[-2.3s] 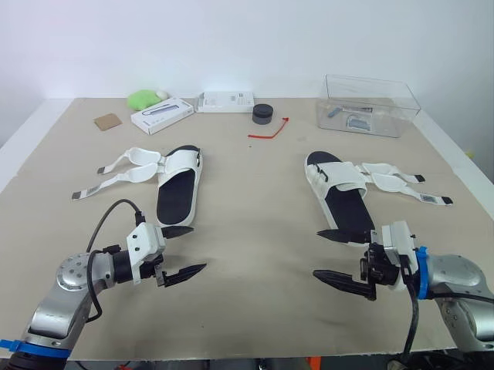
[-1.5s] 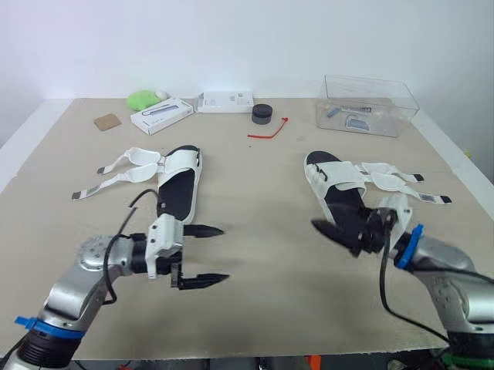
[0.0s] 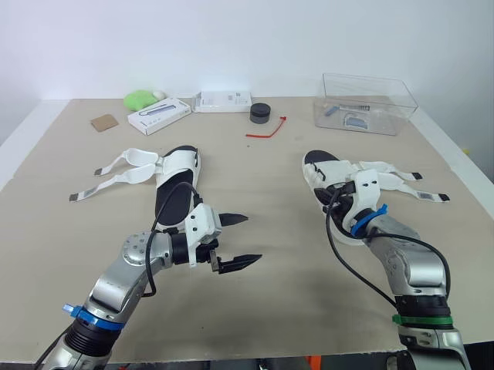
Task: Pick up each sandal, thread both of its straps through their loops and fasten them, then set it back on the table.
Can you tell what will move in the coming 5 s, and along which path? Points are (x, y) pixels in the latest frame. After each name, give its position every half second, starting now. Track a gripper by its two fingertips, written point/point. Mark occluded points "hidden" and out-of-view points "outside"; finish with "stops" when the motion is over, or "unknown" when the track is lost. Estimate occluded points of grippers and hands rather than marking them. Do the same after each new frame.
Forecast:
white and black sandal: (343, 192) (307, 219) (270, 247) (275, 247) (276, 247) (276, 249) (277, 251) (277, 251) (276, 251) stops
left gripper: (249, 218)/(262, 255) (237, 219)/(246, 257) (225, 220)/(230, 260) (225, 221)/(231, 261) (228, 224)/(233, 264) (228, 241)/(232, 263) (228, 258)/(230, 261) (227, 261)/(229, 264) (230, 261)/(232, 264) (232, 266)/(233, 270) (234, 265)/(235, 270)
right gripper: (322, 190)/(313, 190) (303, 226)/(297, 229) (284, 262)/(281, 267) (289, 265)/(287, 270) (289, 264)/(286, 270) (293, 259)/(294, 284) (296, 254)/(303, 299) (289, 205)/(283, 209) (262, 192)/(259, 189) (259, 187)/(255, 185) (256, 181)/(253, 181)

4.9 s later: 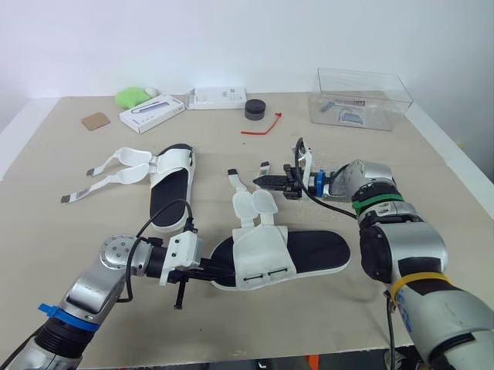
white and black sandal: (275, 250) (274, 237) (273, 231) (273, 231) (273, 231) (273, 232) (273, 233) (273, 233) (274, 233) (273, 233) (274, 228)
left gripper: (233, 270)/(235, 274) (236, 247)/(236, 251) (236, 241)/(235, 244) (236, 243)/(235, 247) (236, 244)/(236, 248) (237, 245)/(236, 249) (237, 246)/(236, 250) (237, 244)/(236, 247) (237, 242)/(237, 245) (239, 245)/(238, 248) (242, 249)/(242, 253)
right gripper: (255, 183)/(252, 181) (259, 174)/(256, 178) (264, 210)/(262, 210) (268, 222)/(267, 218) (275, 219)/(275, 208) (285, 229)/(286, 205) (294, 239)/(297, 203) (289, 259)/(284, 251) (278, 277)/(266, 296) (269, 284)/(266, 285) (268, 203)/(265, 201)

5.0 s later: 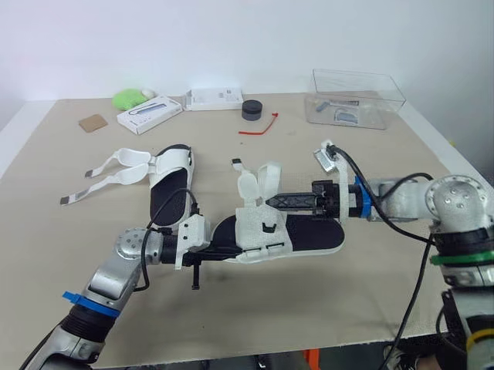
white and black sandal: (274, 228) (276, 229) (278, 230) (281, 232) (284, 235) (286, 237) (287, 240) (287, 240) (288, 236) (289, 237) (308, 237)
left gripper: (242, 249)/(242, 253) (244, 250)/(243, 253) (246, 250)/(245, 253) (246, 249)/(245, 252) (246, 247)/(245, 250) (246, 245)/(245, 248) (245, 243)/(245, 246) (245, 236)/(244, 239) (242, 237)/(241, 240) (245, 241)/(245, 244) (241, 241)/(241, 244)
right gripper: (268, 203)/(265, 201) (271, 216)/(268, 216) (272, 218)/(269, 217) (273, 222)/(271, 221) (274, 227)/(271, 226) (275, 237)/(273, 237) (277, 247)/(274, 247) (268, 222)/(264, 222) (269, 229)/(266, 229) (278, 244)/(275, 244) (314, 241)/(308, 251)

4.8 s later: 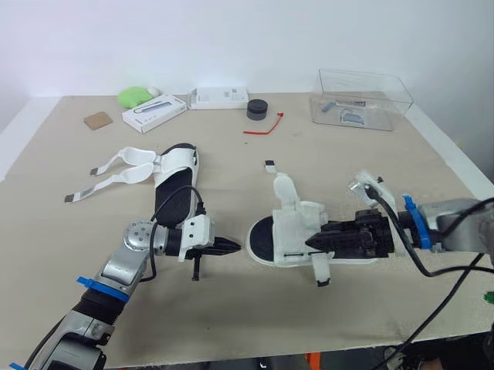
white and black sandal: (309, 236) (308, 238) (305, 237) (297, 235) (275, 229) stops
left gripper: (241, 246)/(241, 249) (242, 234)/(242, 237) (242, 234)/(242, 237) (240, 234)/(239, 237) (236, 231)/(236, 234) (234, 231)/(233, 234) stops
right gripper: (308, 241)/(304, 243) (322, 241)/(313, 263) (313, 239)/(309, 243) (294, 234)/(291, 234) (273, 227)/(270, 228) (282, 227)/(276, 234) (279, 243)/(272, 254) (279, 251)/(273, 270) (281, 248)/(284, 282) (284, 246)/(294, 294) (277, 240)/(285, 279)

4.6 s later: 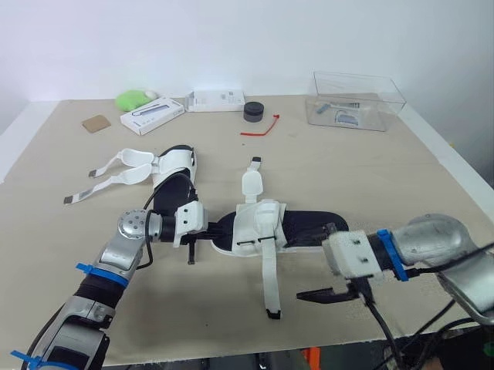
right gripper: (284, 245)/(296, 296) (275, 239)/(282, 275) (267, 233)/(269, 254) (258, 227)/(255, 233) (258, 209)/(255, 212) (254, 183)/(249, 192) (249, 163)/(243, 178) (253, 178)/(248, 188) (257, 193)/(253, 198) (260, 169)/(247, 176) (249, 161)/(237, 165)

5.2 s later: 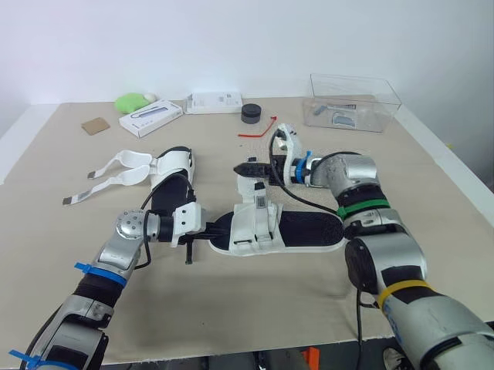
right gripper: (241, 169)/(233, 169) (226, 179)/(220, 179) (220, 181)/(215, 179) (221, 170)/(215, 168) (224, 165)/(218, 163) (227, 166)/(223, 166) (239, 204)/(238, 201) (255, 220)/(248, 192) (259, 234)/(250, 220) (246, 247)/(234, 275) (236, 257)/(220, 283)

